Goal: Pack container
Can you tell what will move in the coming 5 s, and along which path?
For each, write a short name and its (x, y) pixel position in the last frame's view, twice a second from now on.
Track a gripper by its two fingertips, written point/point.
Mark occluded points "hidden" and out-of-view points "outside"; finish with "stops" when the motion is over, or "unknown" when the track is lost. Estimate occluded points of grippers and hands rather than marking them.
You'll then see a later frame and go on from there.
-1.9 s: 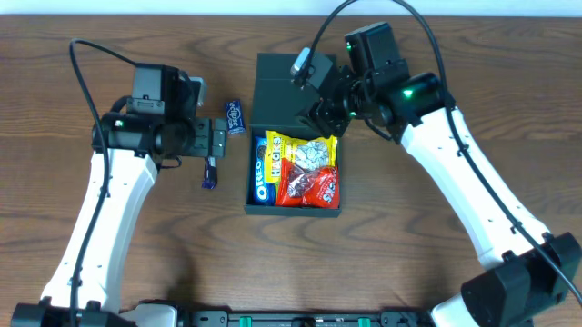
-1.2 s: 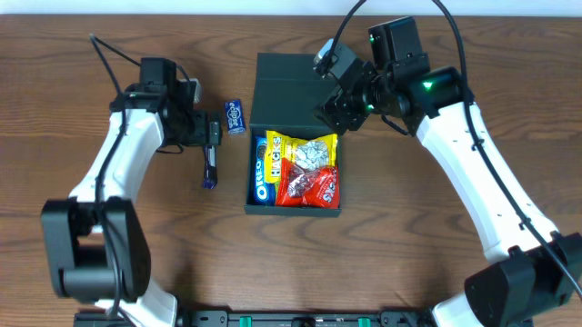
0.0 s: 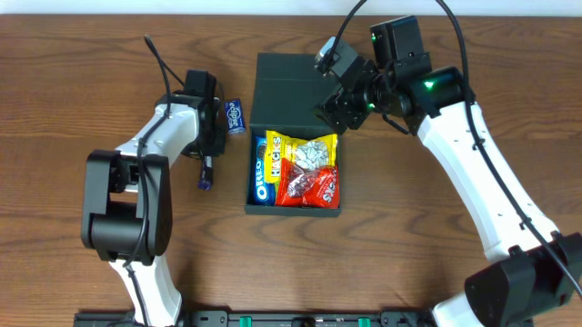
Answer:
purple chocolate bar: (207, 164) (221, 156) (240, 150) (272, 156) (272, 157) (271, 161) (270, 168) (272, 178) stops
left gripper: (215, 151)/(204, 151) (228, 143)/(216, 143) (246, 139)/(234, 139) (278, 143)/(265, 142) (282, 130)/(262, 129) (283, 134)/(263, 134) (277, 141)/(260, 140) (278, 153)/(264, 151) (279, 154)/(264, 151) (231, 102)/(211, 102) (238, 109)/(219, 109)
right gripper: (315, 110)/(340, 133) (332, 100)/(356, 124) (347, 93)/(370, 117) (349, 94)/(372, 118) (349, 94)/(372, 118) (349, 94)/(372, 118) (349, 94)/(372, 118) (349, 94)/(372, 118) (349, 94)/(372, 118) (348, 84)/(370, 110) (348, 83)/(370, 109)

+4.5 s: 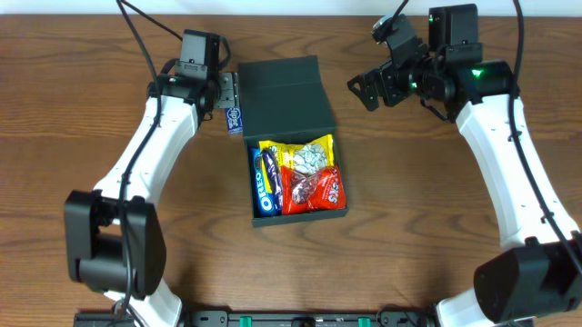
blue Eclipse gum pack: (234, 116) (234, 117) (234, 118) (228, 122) (224, 123) (221, 121) (248, 140) (268, 173) (270, 195) (265, 201) (264, 202)
left gripper: (231, 102)/(211, 102) (238, 109)/(219, 109) (242, 116)/(224, 116) (240, 121)/(219, 122) (235, 122)/(216, 122) (231, 119)/(213, 119) (258, 137)/(239, 136) (279, 171)/(259, 168) (295, 182)/(261, 176) (278, 140)/(247, 136) (228, 100)/(215, 101)
right gripper: (348, 84)/(370, 110) (348, 83)/(370, 109) (348, 82)/(370, 108) (347, 81)/(369, 107) (348, 79)/(370, 105) (351, 77)/(371, 103) (359, 73)/(377, 100) (360, 72)/(378, 99) (360, 72)/(378, 99) (362, 72)/(380, 100) (368, 85)/(376, 106)

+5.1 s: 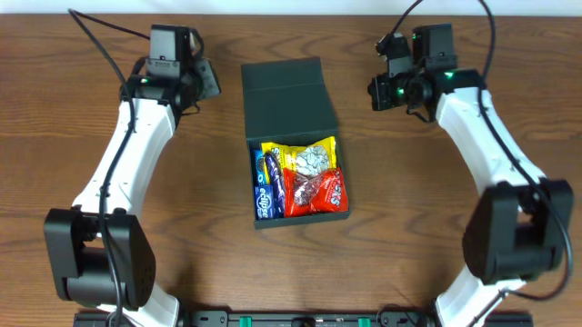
dark green hinged box: (294, 144) (294, 144) (293, 144) (292, 144) (291, 144) (291, 144) (290, 147) (290, 147) (291, 146) (290, 141) (289, 132)
left gripper: (216, 93)/(208, 95) (231, 109)/(227, 113) (242, 102)/(239, 106) (240, 108)/(237, 112) (236, 112)/(233, 115) (239, 113)/(236, 117) (239, 115)/(237, 119) (232, 129)/(229, 132) (237, 129)/(234, 133) (238, 109)/(235, 112) (233, 86)/(231, 89)
right gripper: (369, 88)/(375, 108) (348, 97)/(353, 107) (331, 104)/(336, 110) (329, 107)/(334, 114) (329, 107)/(333, 114) (328, 107)/(333, 114) (326, 107)/(331, 114) (325, 107)/(330, 114) (325, 107)/(331, 114) (327, 100)/(331, 111) (332, 88)/(333, 100)

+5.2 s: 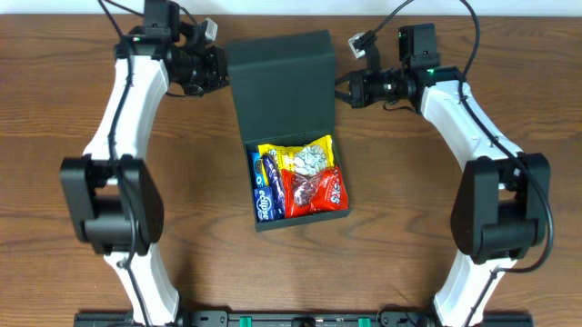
dark green hinged box: (288, 128) (294, 155) (297, 180) (297, 180) (296, 176) (293, 166) (290, 162) stops
left gripper: (231, 79)/(229, 83) (231, 75)/(229, 79) (226, 93)/(224, 97) (233, 129)/(231, 132) (240, 149)/(237, 152) (241, 134)/(239, 137) (229, 129)/(226, 133) (212, 128)/(209, 132) (196, 153)/(194, 158) (194, 234)/(183, 235) (221, 286)/(191, 277)
right gripper: (334, 84)/(335, 94) (340, 98)/(341, 111) (346, 111)/(348, 116) (345, 131)/(347, 136) (340, 143)/(342, 148) (337, 133)/(339, 139) (344, 123)/(346, 129) (355, 113)/(358, 119) (375, 119)/(378, 125) (409, 234)/(419, 236) (431, 288)/(446, 293)

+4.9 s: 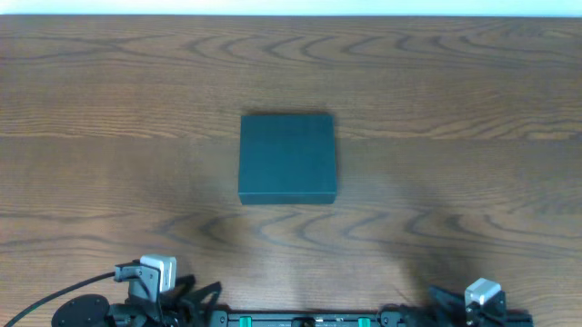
left gripper: (220, 285)/(193, 277) (229, 288)/(183, 278) (207, 248)/(158, 243) (188, 207)/(142, 208) (195, 210)/(152, 209) (199, 212)/(156, 211) stops
right gripper: (430, 288)/(446, 293) (434, 286)/(449, 292) (433, 286)/(449, 292) (433, 286)/(449, 292) (432, 286)/(449, 292) (432, 286)/(449, 292) (427, 280)/(448, 283) (399, 250)/(445, 235) (376, 233)/(423, 212) (371, 232)/(416, 212) (370, 232)/(414, 215)

